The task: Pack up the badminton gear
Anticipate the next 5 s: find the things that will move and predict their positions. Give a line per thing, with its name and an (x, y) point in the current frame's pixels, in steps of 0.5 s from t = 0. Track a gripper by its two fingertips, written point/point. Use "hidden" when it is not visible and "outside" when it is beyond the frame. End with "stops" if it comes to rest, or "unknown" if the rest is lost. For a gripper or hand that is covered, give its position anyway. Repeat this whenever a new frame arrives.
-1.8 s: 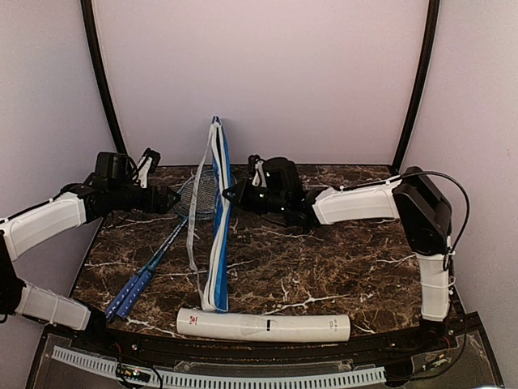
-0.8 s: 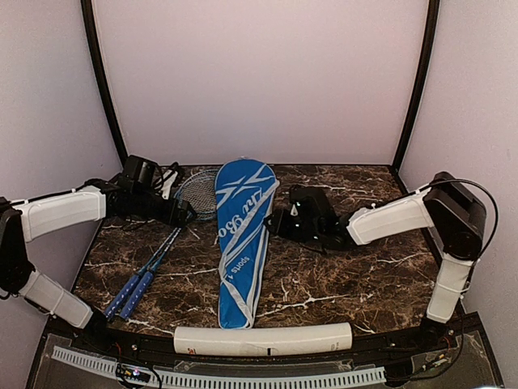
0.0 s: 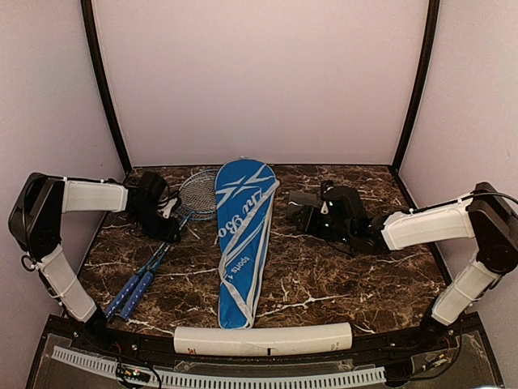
blue badminton racket: (176, 235) (176, 235) (177, 236) (163, 208) (177, 177) (209, 167) (222, 160) (234, 156) (279, 145) (326, 170) (331, 179)
robot's left gripper: (170, 238)/(180, 240) (171, 242)/(177, 243) (174, 242)/(175, 242) (161, 219)/(163, 219) (174, 192)/(175, 192) (215, 178)/(216, 178) (225, 175)/(227, 174) (226, 177)/(228, 176) (218, 193)/(235, 193) (252, 235)/(263, 237) (257, 248)/(265, 251)
robot's right gripper: (294, 215)/(310, 220) (295, 214)/(310, 220) (299, 211)/(314, 217) (301, 206)/(317, 212) (261, 186)/(278, 187) (221, 204)/(236, 200) (218, 202)/(227, 200) (222, 199)/(223, 199) (270, 172)/(272, 172) (322, 198)/(323, 198) (326, 206)/(327, 207)

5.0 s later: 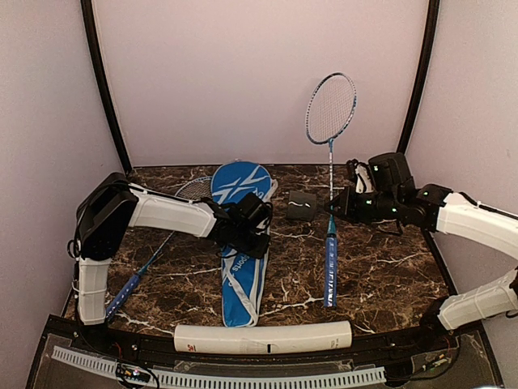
blue racket bag: (241, 233) (241, 232) (238, 232) (233, 229) (234, 226) (236, 227) (247, 227) (259, 223) (267, 222) (269, 218) (268, 217)
blue badminton racket: (331, 180) (331, 181) (330, 185) (321, 209) (312, 243) (292, 257) (275, 247) (265, 230) (270, 221) (271, 215) (271, 213)
white shuttlecock tube: (263, 339) (263, 336) (263, 337) (263, 328) (263, 330) (263, 332) (263, 330) (263, 335) (263, 341) (263, 334) (263, 332)
robot's left gripper: (257, 247)/(264, 250) (256, 247)/(260, 248) (255, 246)/(255, 246) (242, 217)/(242, 217) (238, 215)/(238, 215) (240, 209)/(241, 209) (250, 212)/(250, 212) (261, 218)/(261, 218) (267, 223)/(267, 223) (263, 219)/(263, 220) (256, 227)/(271, 233)
robot's right gripper: (326, 207)/(327, 207) (326, 207)/(327, 207) (327, 206)/(328, 206) (324, 235)/(325, 235) (327, 273)/(328, 274) (303, 286)/(304, 287) (276, 266)/(276, 267) (263, 251)/(264, 251) (266, 240)/(267, 241) (270, 235)/(271, 235) (268, 233)/(269, 234)

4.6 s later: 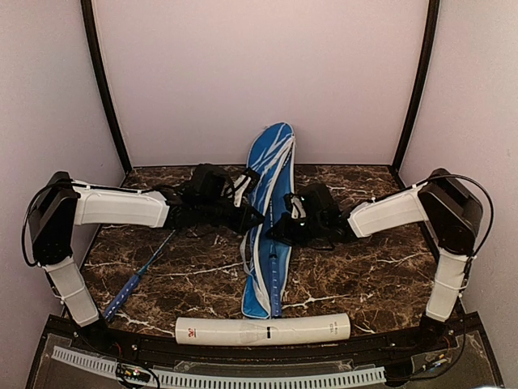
blue racket bag: (269, 217) (268, 217) (268, 214) (269, 213) (271, 209) (273, 205) (275, 201) (275, 199) (270, 204) (259, 228) (253, 228)
blue badminton racket: (271, 213) (271, 212) (270, 209) (272, 208) (272, 204) (273, 199) (274, 196) (275, 194) (270, 200) (259, 225) (254, 225)
robot's left gripper: (261, 219)/(264, 220) (253, 238)/(270, 244) (250, 264)/(264, 268) (257, 266)/(258, 266) (257, 261)/(257, 261) (261, 257)/(262, 258) (265, 252)/(265, 252) (269, 241)/(269, 241) (268, 240)/(269, 240) (262, 249)/(263, 249) (255, 256)/(255, 256)
robot's right gripper: (269, 233)/(270, 234) (268, 233)/(269, 233) (267, 230)/(268, 231) (268, 229)/(269, 230) (273, 222)/(274, 223) (274, 217)/(275, 218) (269, 212)/(270, 213) (271, 212)/(272, 213) (269, 212)/(270, 213) (270, 212)/(280, 216) (271, 251)/(282, 253)

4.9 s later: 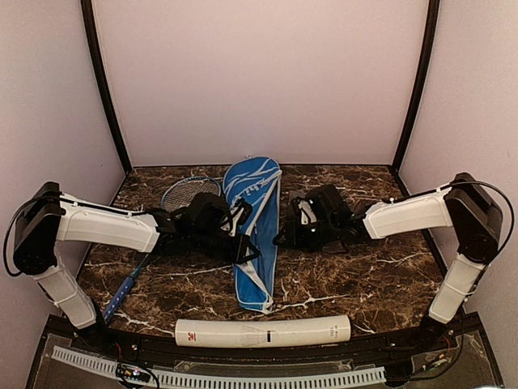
robot's left gripper: (256, 253)/(257, 253) (251, 261)/(251, 261) (249, 261)/(250, 261) (242, 262)/(245, 263) (231, 254)/(256, 262) (226, 260)/(254, 272) (216, 257)/(244, 271) (234, 239)/(261, 255) (168, 227)/(195, 233) (146, 243)/(171, 246) (147, 251)/(158, 253)
robot's right gripper: (274, 242)/(286, 245) (268, 263)/(280, 264) (263, 255)/(268, 255) (268, 247)/(268, 247) (266, 247)/(267, 247) (267, 245)/(267, 245) (267, 244)/(267, 244) (268, 245)/(269, 245) (265, 245)/(273, 246) (267, 237)/(283, 239) (274, 238)/(290, 241)

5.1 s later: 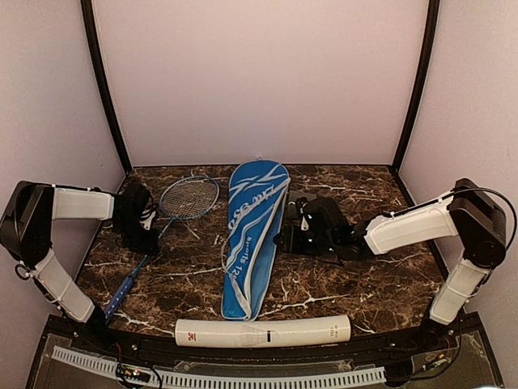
blue badminton racket: (159, 239) (162, 240) (173, 215) (198, 202) (212, 192) (207, 186) (203, 180) (202, 168) (261, 135) (319, 157) (327, 177)
white shuttlecock tube: (263, 333) (263, 333) (267, 333) (287, 333) (301, 332) (303, 331) (306, 331) stops
robot's left gripper: (148, 252)/(157, 253) (157, 252)/(158, 252) (172, 229)/(173, 229) (200, 215)/(201, 215) (214, 212)/(215, 211) (214, 210)/(216, 210) (209, 206)/(210, 205) (189, 198)/(209, 195) (184, 202)/(205, 202) (213, 217)/(234, 221) (254, 241)/(275, 251)
robot's right gripper: (275, 238)/(291, 241) (277, 235)/(293, 238) (278, 231)/(294, 233) (267, 216)/(282, 218) (220, 235)/(234, 231) (205, 234)/(214, 231) (203, 226)/(205, 226) (198, 215)/(199, 214) (248, 175)/(250, 175) (311, 196)/(312, 196) (330, 235)/(331, 235)

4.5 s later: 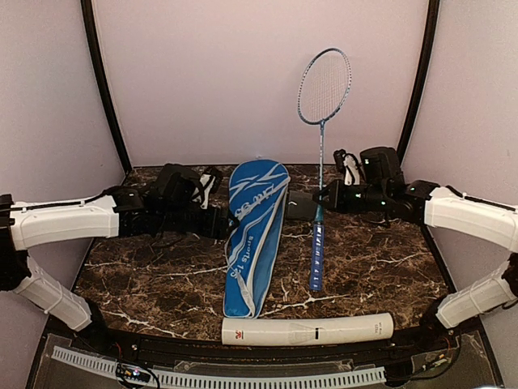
blue racket bag: (254, 231) (254, 231) (254, 231) (250, 230) (237, 228) (219, 225) (214, 223) (218, 220) (221, 213) (220, 215) (228, 217)
blue badminton racket: hidden hidden hidden hidden hidden hidden (209, 220) (213, 219) (215, 210) hidden hidden
blue badminton racket: (322, 160) (328, 179) (333, 197) (336, 209) (333, 210) (321, 213) (305, 220) (304, 247) (295, 267) (290, 262) (283, 262)
robot's left gripper: (217, 218)/(238, 223) (256, 242)/(277, 252) (251, 236)/(273, 249) (246, 239)/(264, 252) (235, 240)/(236, 241) (194, 227)/(195, 227) (199, 225)/(200, 226) (203, 219)/(204, 220) (208, 195)/(209, 195) (210, 201)/(211, 201) (220, 199)/(221, 199)
robot's right gripper: (314, 197)/(315, 198) (330, 238)/(332, 238) (332, 243)/(333, 243) (330, 242)/(331, 243) (328, 243)/(329, 243) (318, 248)/(319, 248) (304, 255)/(305, 256) (314, 289)/(314, 290) (311, 303)/(312, 304) (305, 296)/(305, 297) (289, 287)/(289, 288)

